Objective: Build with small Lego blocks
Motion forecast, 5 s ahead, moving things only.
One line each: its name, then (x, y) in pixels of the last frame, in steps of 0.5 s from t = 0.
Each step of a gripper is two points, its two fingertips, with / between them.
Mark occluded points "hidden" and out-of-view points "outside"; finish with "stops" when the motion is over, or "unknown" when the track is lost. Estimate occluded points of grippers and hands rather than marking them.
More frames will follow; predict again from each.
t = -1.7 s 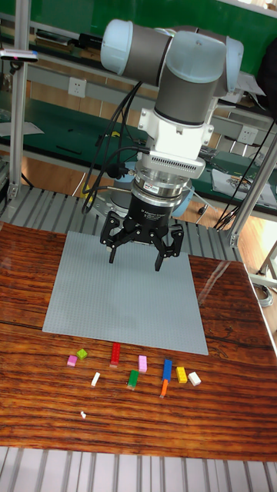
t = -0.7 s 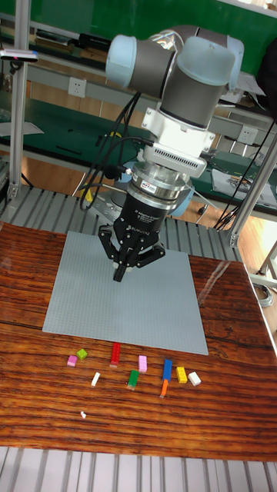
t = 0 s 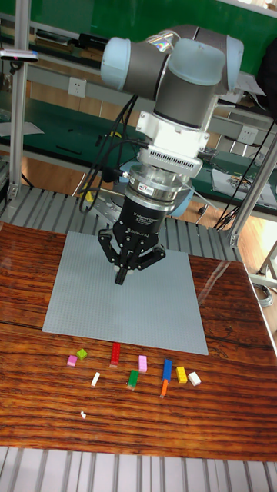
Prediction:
black two-finger gripper: (117, 284)/(121, 284) (131, 289)/(135, 290) (139, 293)/(143, 294) (139, 295)/(143, 296) (140, 293)/(144, 294) (146, 290)/(150, 290) (163, 304)/(167, 305) (181, 337)/(188, 337) (198, 366)/(207, 366) (204, 378)/(214, 377) (204, 376)/(214, 375)

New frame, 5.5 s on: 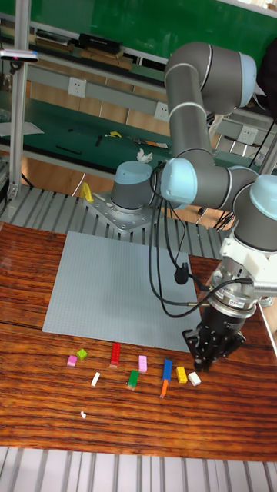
black two-finger gripper: (198, 371)/(206, 371) (191, 364)/(203, 363) (196, 373)/(208, 372) (200, 382)/(213, 380) (198, 387)/(211, 384) (195, 386)/(208, 384) (192, 385)/(205, 383) (192, 385)/(203, 384) (191, 384)/(202, 382) stops

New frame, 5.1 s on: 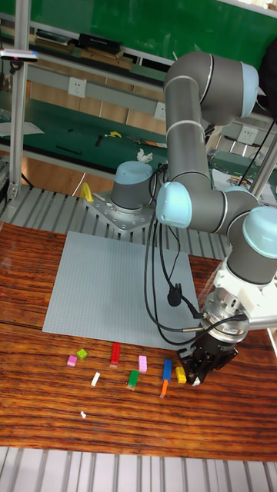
white Lego brick: (194, 379) (197, 368) (201, 349) (201, 348) (201, 346) (201, 346) (201, 347) (200, 348) (200, 348) (200, 348) (200, 345)
black two-finger gripper: (190, 383)/(201, 382) (193, 372)/(203, 371) (197, 353)/(207, 352) (197, 351)/(207, 351) (197, 348)/(207, 349) (197, 349)/(207, 350) (196, 350)/(206, 351) (195, 350)/(205, 352) (195, 350)/(205, 352) (195, 351)/(205, 352) (196, 347)/(210, 348)

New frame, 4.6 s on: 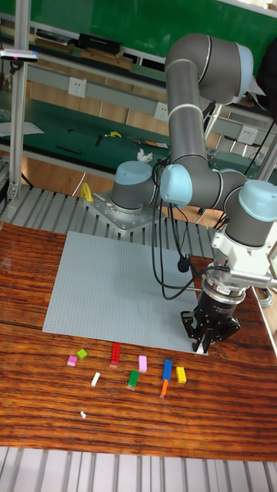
black two-finger gripper: (195, 351)/(205, 352) (196, 346)/(211, 347) (198, 344)/(209, 345) (199, 345)/(206, 346) (195, 354)/(203, 355) (191, 363)/(201, 365) (185, 369)/(200, 371) (176, 372)/(203, 374) (178, 373)/(200, 374) (175, 373)/(196, 375) (175, 373)/(194, 375)

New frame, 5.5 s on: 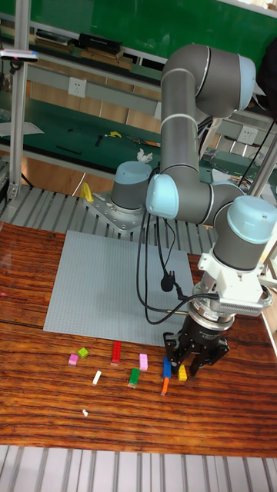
yellow Lego brick: (182, 372) (182, 373) (183, 370) (186, 364) (190, 355) (193, 343) (193, 339) (189, 341) (187, 342) stops
black two-finger gripper: (174, 374)/(193, 376) (176, 375)/(191, 377) (179, 374)/(190, 375) (181, 367)/(192, 368) (184, 358)/(195, 360) (187, 346)/(198, 347) (187, 342)/(198, 343) (184, 344)/(194, 345) (182, 345)/(192, 347) stops

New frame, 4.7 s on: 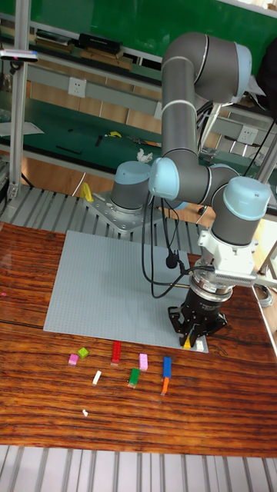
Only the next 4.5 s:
black two-finger gripper: (182, 345)/(192, 347) (181, 345)/(193, 347) (180, 345)/(195, 347) (179, 343)/(196, 344) (182, 341)/(195, 342) (187, 340)/(194, 340) (189, 340)/(192, 341) (187, 342)/(191, 342) (188, 337)/(191, 338) (188, 333)/(192, 334)

